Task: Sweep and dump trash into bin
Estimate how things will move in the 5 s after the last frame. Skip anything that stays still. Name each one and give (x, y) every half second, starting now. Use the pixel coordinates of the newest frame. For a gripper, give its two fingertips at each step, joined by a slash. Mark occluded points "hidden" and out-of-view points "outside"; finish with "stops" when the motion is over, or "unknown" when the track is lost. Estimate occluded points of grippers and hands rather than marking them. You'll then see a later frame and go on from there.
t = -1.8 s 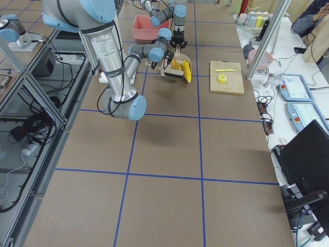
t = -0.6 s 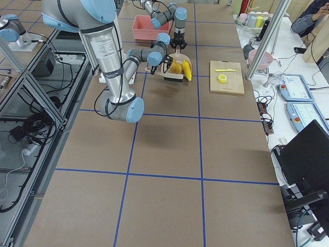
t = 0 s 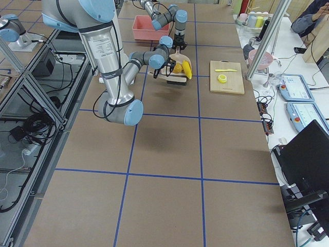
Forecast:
beige hand brush with black bristles: (171, 79) (174, 80) (177, 82) (180, 87) (183, 93) (186, 99) (187, 103) (186, 104) (185, 108) (185, 113) (184, 118)
beige dustpan: (177, 63) (178, 63) (179, 63) (179, 63) (180, 63) (180, 62) (181, 62) (181, 61) (183, 55) (185, 48) (187, 41)
yellow toy corn cob: (187, 69) (187, 69) (187, 68) (188, 68) (190, 68) (191, 69) (192, 68) (192, 68) (194, 60) (197, 52) (199, 44)
orange-brown toy potato: (177, 68) (177, 68) (178, 68) hidden hidden hidden hidden hidden hidden hidden (188, 44)
tan toy ginger root: (175, 64) hidden hidden hidden hidden hidden hidden hidden hidden hidden (183, 39)
robot's left gripper: (179, 54)/(175, 54) (179, 55)/(175, 54) (178, 55)/(175, 55) (179, 55)/(175, 55) (180, 55)/(176, 54) (181, 54)/(177, 54) (182, 53)/(179, 53) (182, 53)/(179, 53) (185, 51)/(181, 51) (190, 43)/(186, 43) (187, 34)/(183, 34)
robot's right gripper: (156, 76)/(155, 78) (156, 77)/(155, 79) (159, 78)/(159, 81) (166, 83)/(165, 86) (169, 95)/(169, 98) (169, 100)/(169, 103) (169, 101)/(168, 104) (169, 102)/(168, 106) (167, 109)/(167, 113) (166, 116)/(166, 120) (166, 118)/(166, 121)

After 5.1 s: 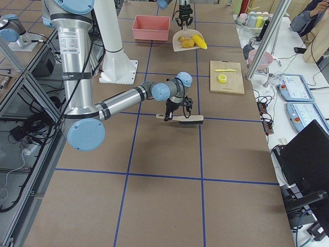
beige dustpan: (187, 39) (184, 32) (181, 25) (178, 18) (178, 13) (179, 10) (178, 9) (173, 8) (169, 7) (165, 7) (160, 6)
yellow toy corn cob: (199, 42) (196, 34) (192, 27) (189, 20) (189, 15) (189, 11) (189, 9) (183, 8) (179, 7) (174, 7) (170, 6)
orange-brown toy potato: (188, 44) (184, 37) (181, 30) (178, 24) (178, 18) (179, 14) (178, 12) (173, 11) (168, 10) (164, 10) (159, 9)
tan toy ginger root: (183, 39) (180, 32) (176, 26) (173, 19) (173, 15) (173, 11) (173, 9) (168, 7) (163, 6) (159, 5) (155, 4)
robot's left gripper: (186, 32)/(182, 33) (180, 25)/(176, 25) (176, 17)/(172, 17) (174, 10)/(170, 11) (173, 7)/(170, 7) (173, 7)/(170, 7) (173, 3)/(170, 4) (169, 1)/(166, 1) outside outside outside
robot's right gripper: (165, 117)/(165, 121) (165, 117)/(165, 120) (166, 119)/(166, 122) (167, 117)/(167, 121) (167, 115)/(167, 123) (168, 113)/(168, 124) (179, 117)/(179, 130) (189, 142)/(190, 157) (183, 157)/(184, 174) (179, 163)/(181, 180) (181, 162)/(184, 179)

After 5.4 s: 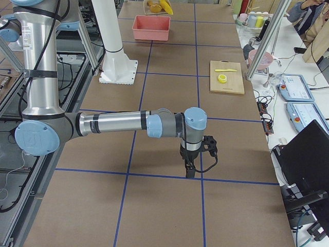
beige dustpan: (157, 6) (154, 5) (152, 5) (149, 5) (148, 4) (147, 5) (147, 5) (147, 6) (147, 6) (150, 6) (156, 5)
yellow toy corn cob: (166, 6) (163, 6) (160, 7) (158, 7) (156, 7) (156, 9) (157, 14) (159, 24) (163, 27) (165, 28) (165, 28)
orange-brown toy potato: (156, 9) (153, 9) (150, 8) (147, 8) (146, 8) (147, 11) (148, 13) hidden hidden hidden hidden
tan toy ginger root: (151, 4) (148, 3) (146, 3) (143, 3) (141, 3) (141, 18) (142, 28) stops
robot's right gripper: (184, 160)/(188, 176) (182, 157)/(186, 174) (179, 156)/(182, 173) stops

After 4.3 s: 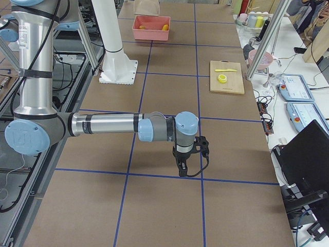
beige dustpan: (147, 6) (153, 5) (160, 5) (166, 4) (175, 6) (179, 11) (179, 20) (180, 27) (183, 33) (185, 37) (188, 40)
robot's left gripper: outside outside outside outside outside (171, 2)/(168, 4) (172, 13)/(169, 13) (180, 20)/(176, 20) (185, 25)/(181, 25) (188, 31)/(184, 31) (190, 35)/(186, 35)

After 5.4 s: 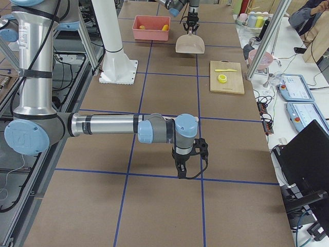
beige dustpan: (190, 43) (187, 45) (185, 46) (183, 48) stops
robot's left gripper: (190, 37)/(187, 37) (188, 39)/(185, 39) (186, 42)/(183, 41) (185, 42)/(181, 41) (184, 42)/(181, 41) (188, 40)/(178, 39) (190, 35)/(180, 35) (196, 27)/(187, 29) (198, 17)/(192, 22) (197, 2)/(194, 9) outside/(187, 2)

